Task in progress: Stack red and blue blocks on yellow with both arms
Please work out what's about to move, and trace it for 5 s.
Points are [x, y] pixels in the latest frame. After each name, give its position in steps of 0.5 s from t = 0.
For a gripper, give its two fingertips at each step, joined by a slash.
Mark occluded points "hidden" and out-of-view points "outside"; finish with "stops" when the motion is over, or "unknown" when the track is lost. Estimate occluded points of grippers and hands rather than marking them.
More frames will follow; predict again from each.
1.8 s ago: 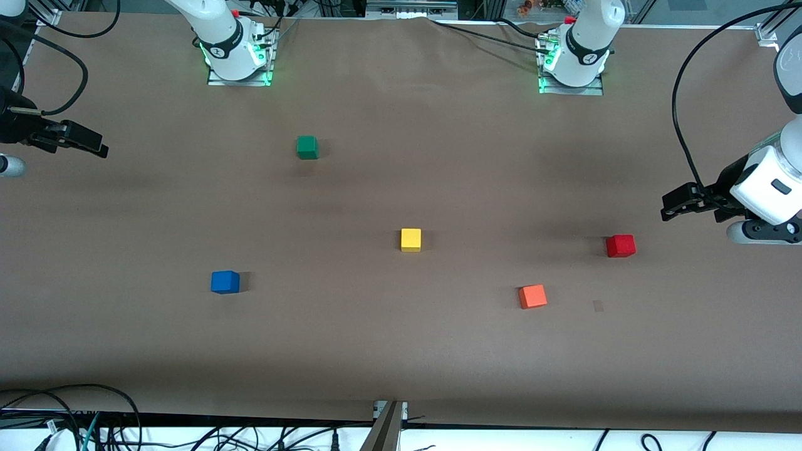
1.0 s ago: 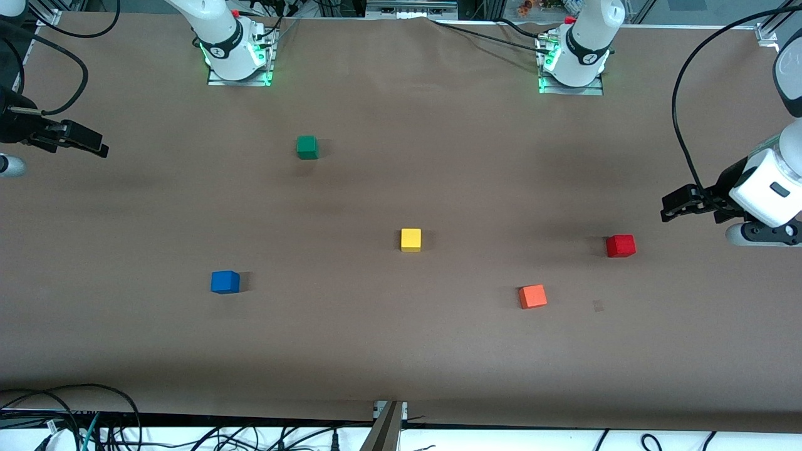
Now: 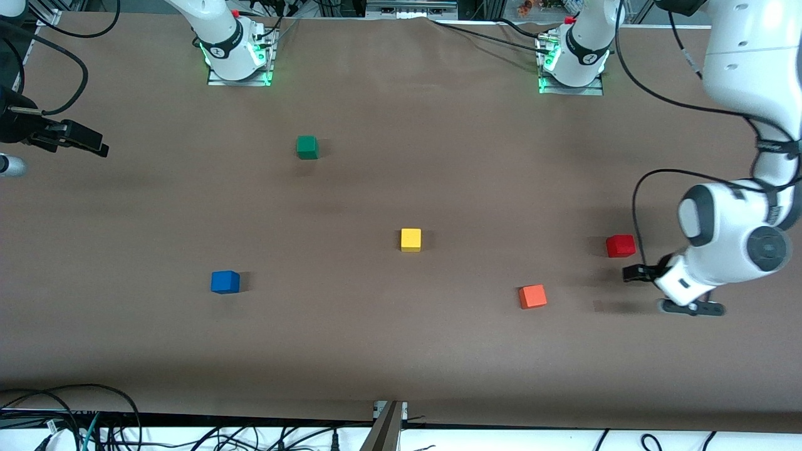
red block: [620, 246] [620, 246] [620, 246] [620, 246] [610, 255] [573, 260] [531, 258] hidden hidden [412, 233] [412, 233]
robot's left gripper: [627, 278]/[662, 281] [612, 262]/[645, 265] [608, 250]/[641, 253] [609, 246]/[638, 248] [612, 248]/[631, 250] [570, 263]/[590, 265] [469, 239]/[490, 241] [414, 228]/[435, 230] [396, 226]/[416, 228] [406, 227]/[426, 228] [403, 229]/[424, 229]
robot's right gripper: [58, 148]/[104, 152] [58, 148]/[104, 152] [58, 148]/[104, 152] [58, 148]/[104, 152] [73, 156]/[117, 160] [133, 198]/[172, 201] [176, 240]/[213, 238] [188, 257]/[222, 257] [202, 269]/[235, 268] [204, 275]/[237, 274] [205, 278]/[237, 277]

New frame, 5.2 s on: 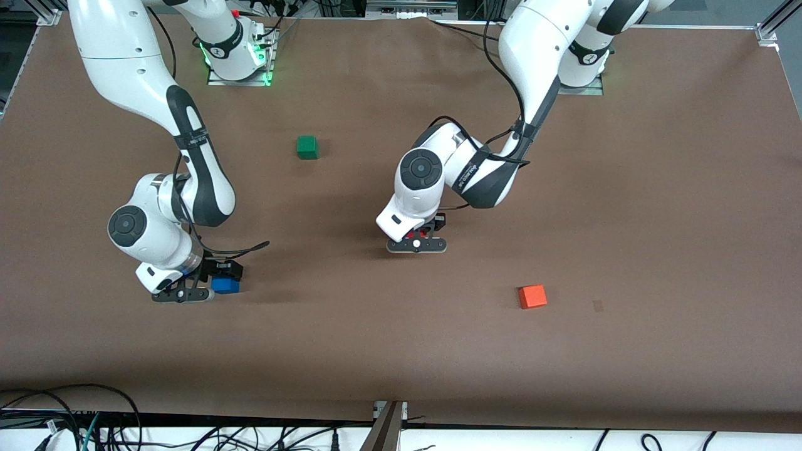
blue block: [226, 282] [236, 278] [246, 275] [269, 267] [329, 250] [388, 233] [399, 226] [411, 229] stops
robot's left gripper: [402, 230]/[422, 230] [400, 233]/[420, 233] [395, 230]/[430, 229] [470, 257]/[512, 255] [607, 272]/[654, 267] [660, 237]/[708, 236] [666, 179]/[714, 178] [652, 167]/[699, 166] stops
robot's right gripper: [206, 279]/[236, 278] [212, 282]/[235, 282] [220, 285]/[239, 287] [252, 263]/[272, 266] [333, 234]/[354, 239] [378, 230]/[399, 234] [389, 227]/[411, 228] [399, 236]/[420, 235] [398, 232]/[419, 230] stops

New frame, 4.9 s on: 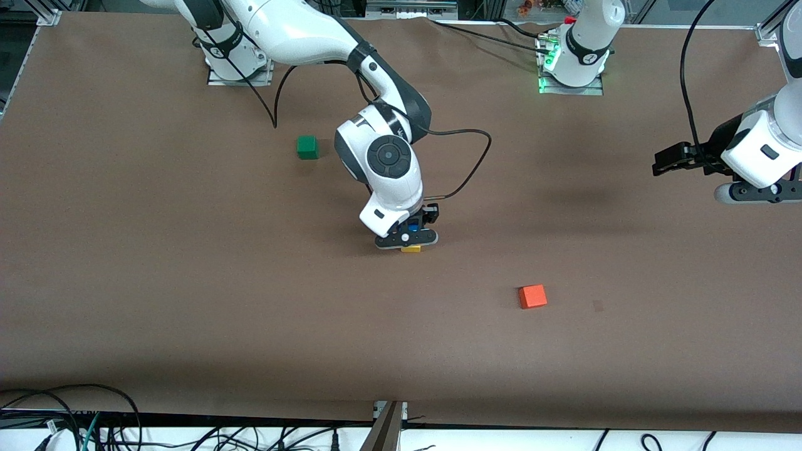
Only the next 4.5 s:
robot's right gripper: [399, 228]/[420, 226] [399, 228]/[420, 226] [394, 227]/[424, 225] [390, 226]/[426, 225] [345, 221]/[387, 224] [248, 188]/[296, 193] [169, 177]/[216, 182] [77, 140]/[122, 150] [95, 167]/[140, 169] [101, 159]/[146, 157]

